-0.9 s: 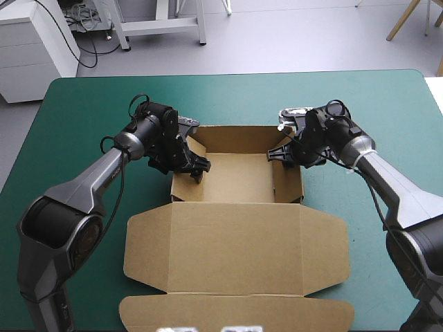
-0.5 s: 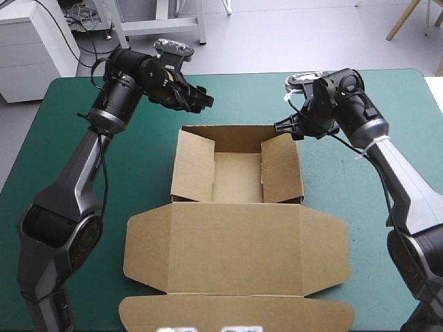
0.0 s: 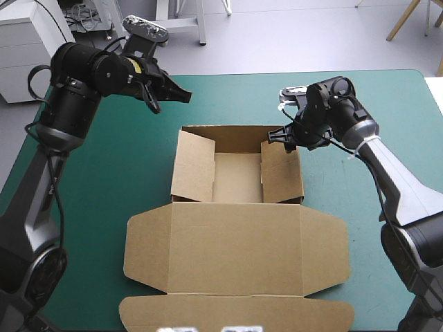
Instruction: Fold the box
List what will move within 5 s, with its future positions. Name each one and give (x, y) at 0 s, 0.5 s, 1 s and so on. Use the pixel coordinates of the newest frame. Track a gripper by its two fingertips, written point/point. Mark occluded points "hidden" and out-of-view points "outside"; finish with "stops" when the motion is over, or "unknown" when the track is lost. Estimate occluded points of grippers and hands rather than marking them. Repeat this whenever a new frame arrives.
brown cardboard box: (237, 227) (237, 227) (251, 225) (264, 223) (337, 202) (388, 200) (401, 203) stops
left gripper: (159, 99)/(169, 102) (127, 151)/(144, 162) (105, 206)/(125, 218) (84, 260)/(106, 274) (68, 279)/(94, 296) (64, 283)/(90, 301) (60, 282)/(87, 300) (63, 278)/(90, 294) (73, 270)/(99, 287) (75, 268)/(101, 285) (77, 265)/(104, 282)
right gripper: (288, 152)/(292, 150) (278, 170)/(299, 166) (292, 169)/(305, 166) (306, 167)/(312, 165) (405, 161)/(410, 160) outside outside outside outside (386, 238)/(403, 230) (366, 267)/(386, 258)

